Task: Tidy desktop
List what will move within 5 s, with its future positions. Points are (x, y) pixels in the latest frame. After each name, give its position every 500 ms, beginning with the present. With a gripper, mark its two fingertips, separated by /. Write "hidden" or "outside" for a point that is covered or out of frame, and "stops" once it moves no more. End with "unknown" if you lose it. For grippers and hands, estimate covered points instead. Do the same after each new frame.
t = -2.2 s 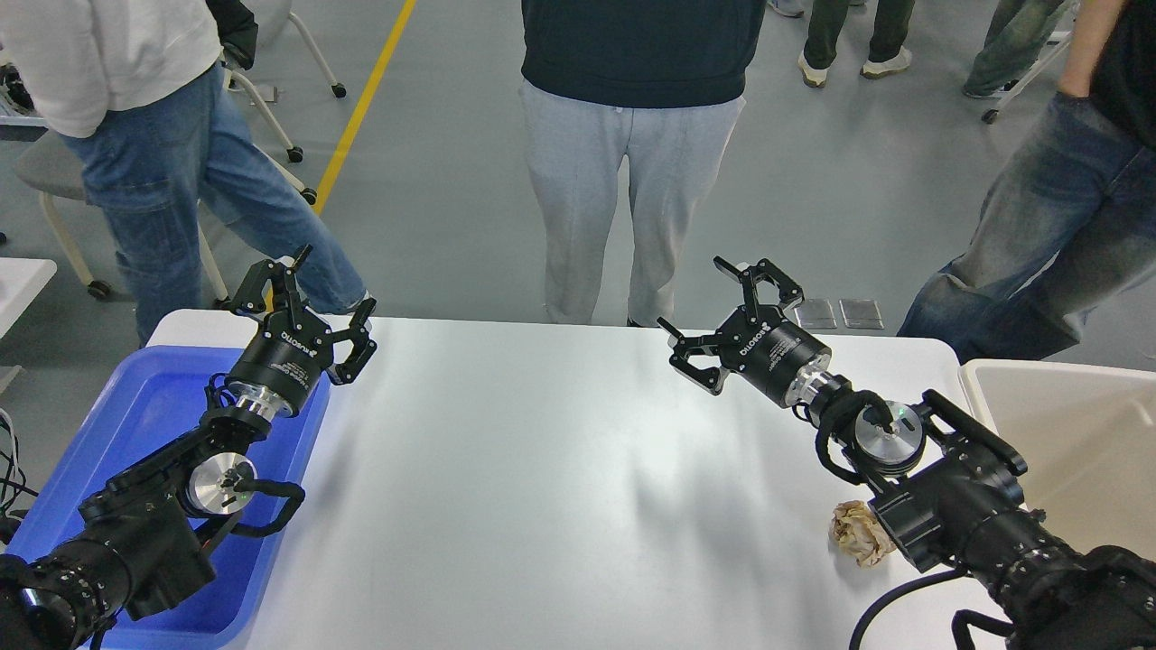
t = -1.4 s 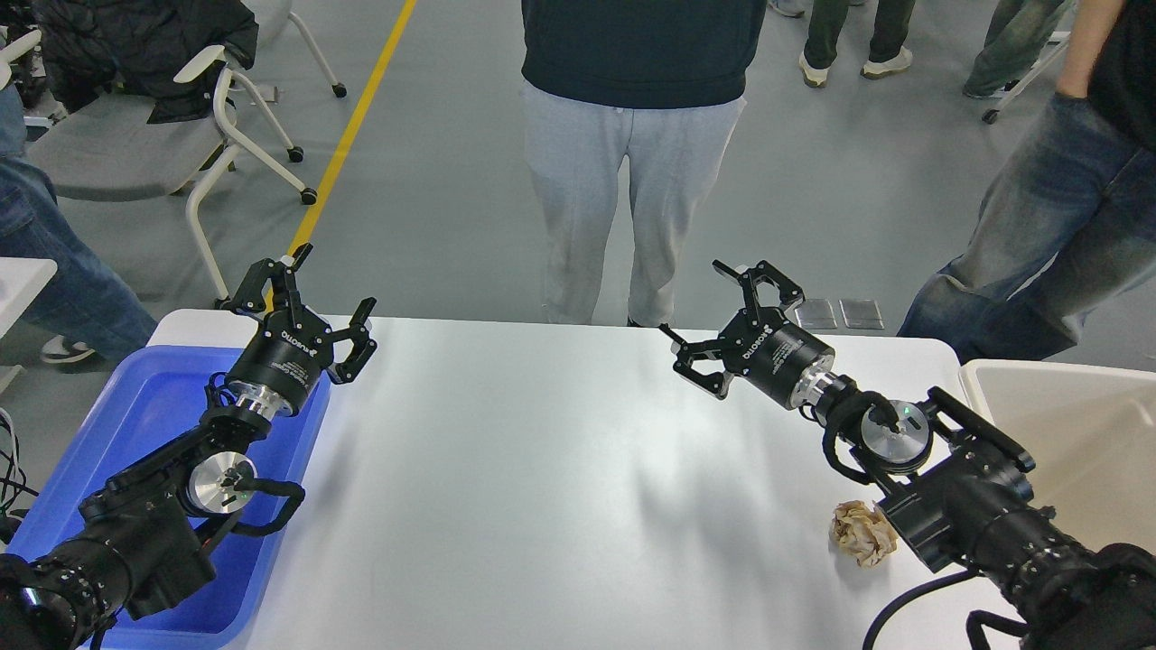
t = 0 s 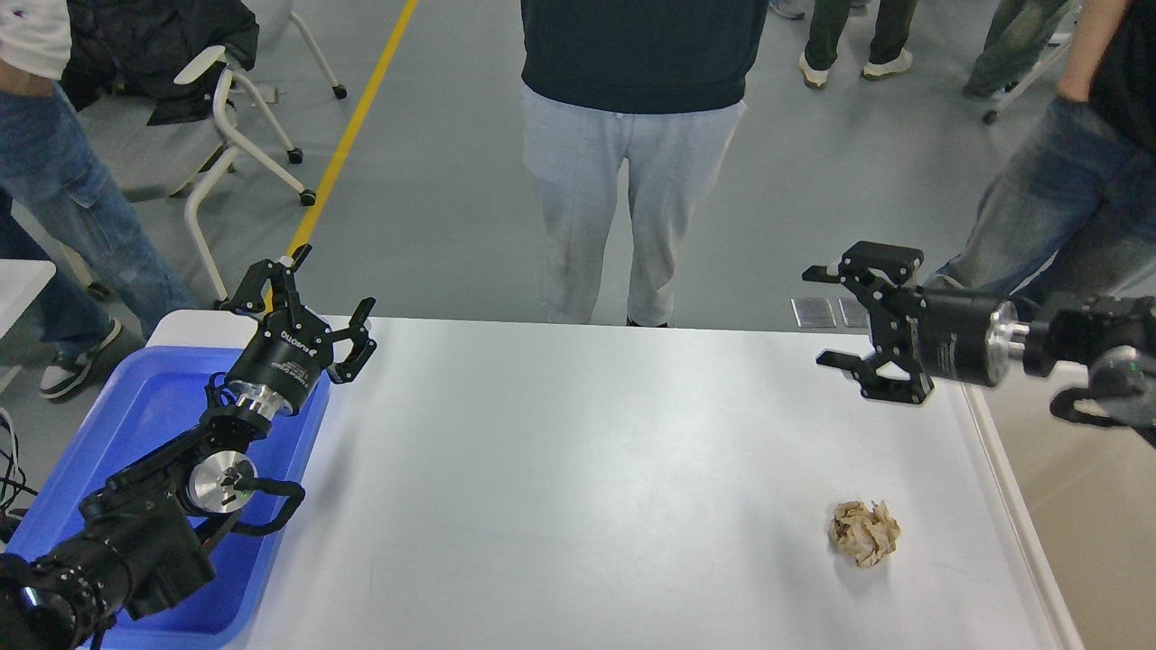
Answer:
crumpled brown paper ball: (863, 533) (863, 533) (867, 532) (876, 532) (878, 533) (878, 534) (878, 537) (878, 537) (881, 534) (900, 504) (955, 405)
robot's right gripper: (807, 279)/(819, 353) (817, 429)/(870, 470) (824, 474)/(884, 504) (822, 487)/(883, 514) (816, 492)/(876, 518) (819, 497)/(874, 520) (822, 499)/(875, 518) (835, 508)/(846, 511) (845, 507)/(845, 507) (856, 488)/(856, 488) (912, 371)/(912, 371)

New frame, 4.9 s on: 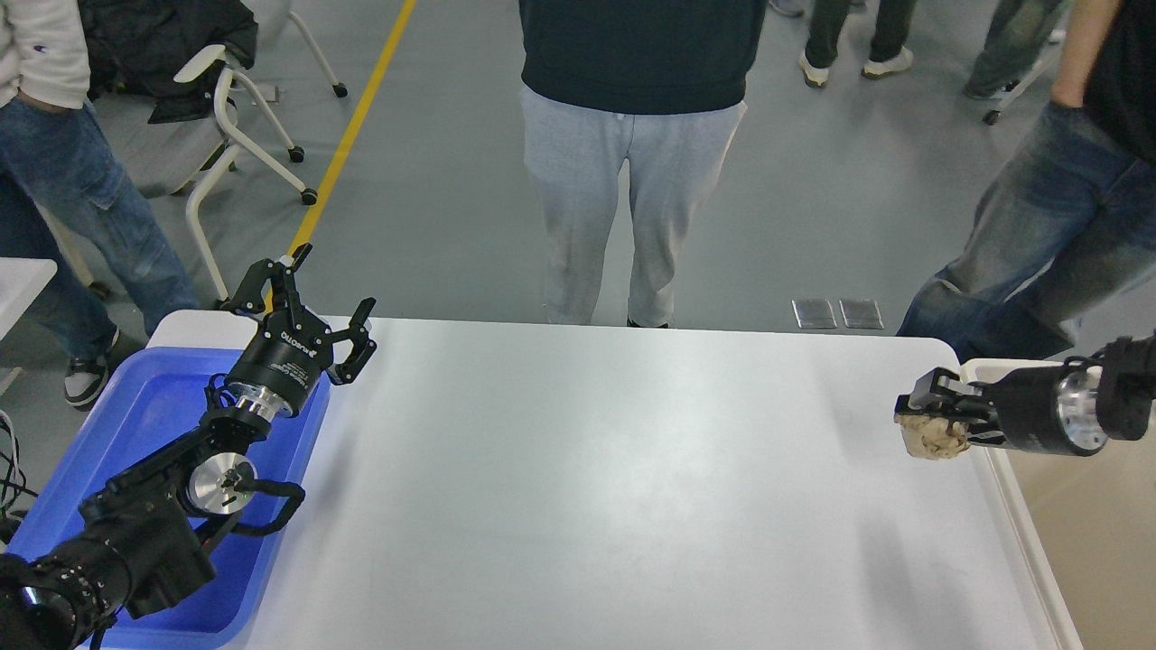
crumpled brown paper ball: (932, 430) (1016, 339) (1145, 296) (1154, 388) (1133, 440) (1106, 484) (1100, 493) hidden hidden hidden hidden
robot's right gripper: (886, 405)/(886, 405) (984, 292)/(984, 292) outside outside outside (1145, 474)/(1145, 474) outside/(1120, 512) (1152, 441)/(1116, 506) (1139, 390)/(1097, 452) (1040, 221)/(983, 288) (863, 151)/(797, 214)

